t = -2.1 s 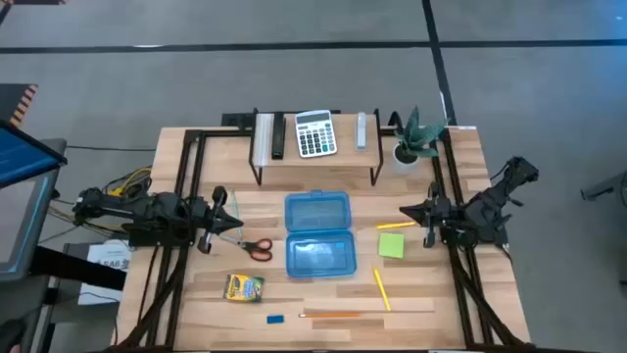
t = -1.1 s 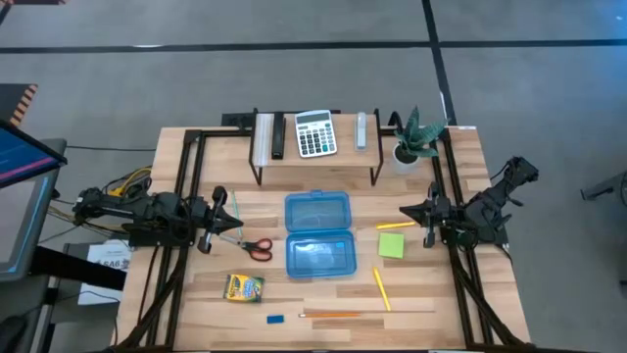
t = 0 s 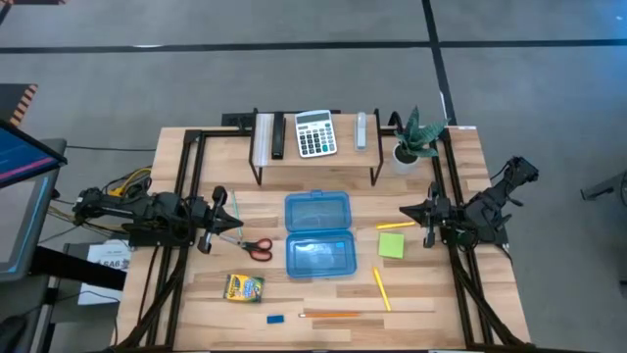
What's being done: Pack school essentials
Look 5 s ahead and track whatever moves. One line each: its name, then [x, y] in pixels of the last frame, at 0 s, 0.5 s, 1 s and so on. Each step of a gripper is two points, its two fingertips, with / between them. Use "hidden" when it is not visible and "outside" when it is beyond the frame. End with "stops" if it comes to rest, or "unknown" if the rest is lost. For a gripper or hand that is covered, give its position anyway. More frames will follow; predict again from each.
robot's left gripper: [243, 225]/[243, 225] [243, 225]/[243, 225] [243, 225]/[243, 225] [243, 225]/[243, 225] [243, 224]/[243, 224] [242, 216]/[242, 216] [242, 215]/[242, 215] [242, 208]/[242, 208] [241, 199]/[241, 199] stops
robot's right gripper: [399, 209]/[400, 207] [399, 209]/[400, 207] [399, 209]/[400, 207] [399, 209]/[400, 207] [399, 209]/[400, 207] [404, 202]/[404, 200] [408, 209]/[408, 207] [400, 223]/[399, 219] [378, 238]/[378, 234] [383, 255]/[382, 251] [382, 263]/[382, 258]

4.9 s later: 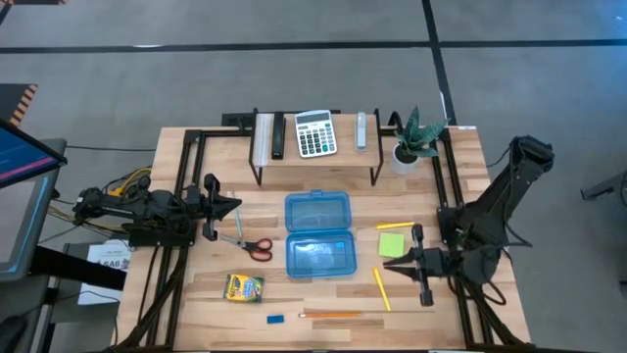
robot's left gripper: [241, 202]/[241, 202] [241, 202]/[241, 202] [240, 212]/[240, 212] [240, 217]/[240, 217] [248, 217]/[248, 217] [249, 212]/[249, 212] stops
robot's right gripper: [384, 265]/[383, 261] [374, 245]/[374, 241] [374, 253]/[375, 241] [374, 256]/[375, 243] [372, 264]/[373, 250] [376, 244]/[379, 233] [385, 232]/[389, 223] [382, 230]/[385, 220] [384, 231]/[387, 221] [384, 227]/[388, 218] [385, 224]/[387, 221]

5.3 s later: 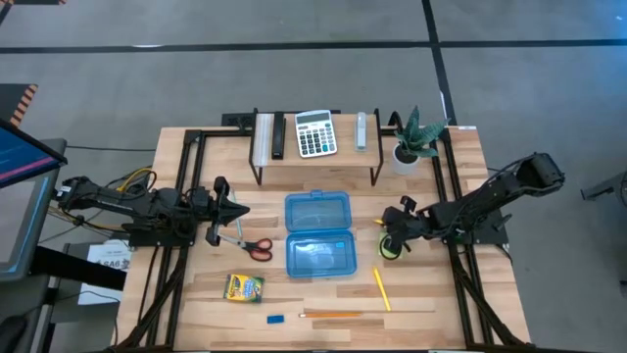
yellow pen: [394, 225] [394, 225] [391, 224] [377, 229] [354, 243] [342, 251] [333, 257] stops
robot's right gripper: [383, 224]/[385, 221] [382, 224]/[383, 221] [381, 224]/[382, 221] [368, 228]/[369, 225] [334, 250]/[334, 246] [323, 257]/[322, 254] [323, 261]/[322, 252] [339, 259]/[339, 247] [372, 277]/[373, 267] [373, 283]/[376, 274] [374, 277]/[379, 269]

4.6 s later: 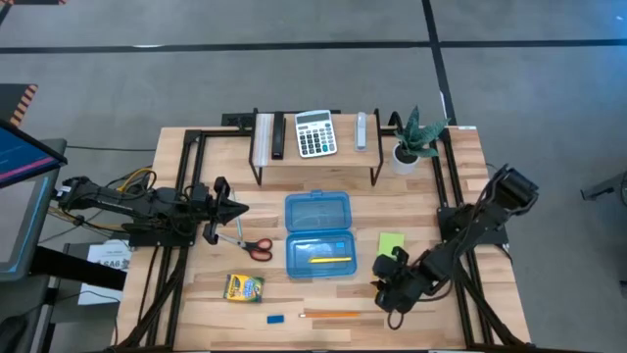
yellow marker: [381, 288] [384, 283] [382, 277] [380, 270] [369, 265] [348, 262] [330, 261] [327, 268] stops
robot's right gripper: [372, 283]/[375, 274] [375, 277]/[379, 269] [380, 274]/[382, 271] [378, 270]/[380, 267] [348, 263]/[349, 260] [329, 257]/[329, 254] [323, 260]/[323, 250] [365, 253]/[367, 244] [390, 253]/[395, 247] [398, 249]/[404, 244] [399, 251]/[405, 246]

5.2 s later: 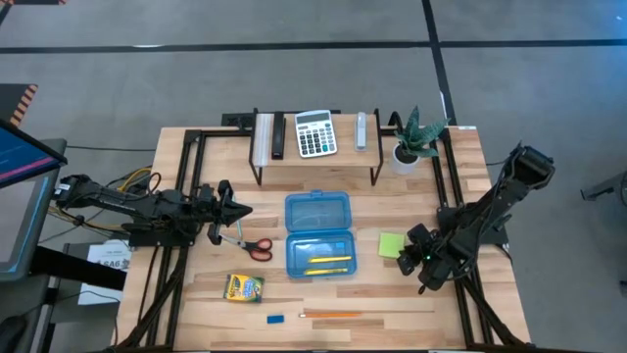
green sticky note pad: [391, 245] [387, 253] [384, 262] [384, 262] [384, 262] [384, 262] [383, 249] stops
robot's right gripper: [399, 252]/[404, 247] [396, 260]/[399, 253] [392, 268]/[393, 259] [394, 283]/[391, 273] [395, 277]/[390, 262] [393, 268]/[390, 260] [391, 259]/[391, 258] [386, 256]/[386, 256] [389, 253]/[390, 241] [388, 263]/[386, 243] [389, 261]/[387, 240]

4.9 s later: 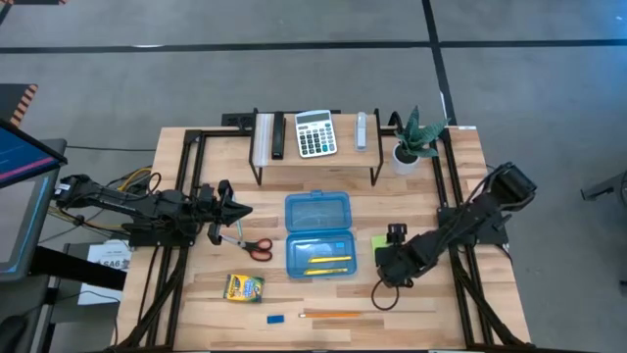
green sticky note pad: [384, 247] [384, 247] [383, 246] [373, 245] [357, 248] [346, 253] [336, 258] stops
robot's right gripper: [388, 261]/[387, 240] [389, 256]/[389, 248] [386, 255]/[386, 254] [379, 251]/[379, 251] [357, 256]/[357, 256] [343, 261]/[343, 261] [328, 273]/[325, 260] [348, 263]/[347, 252] [355, 254]/[354, 244] stops

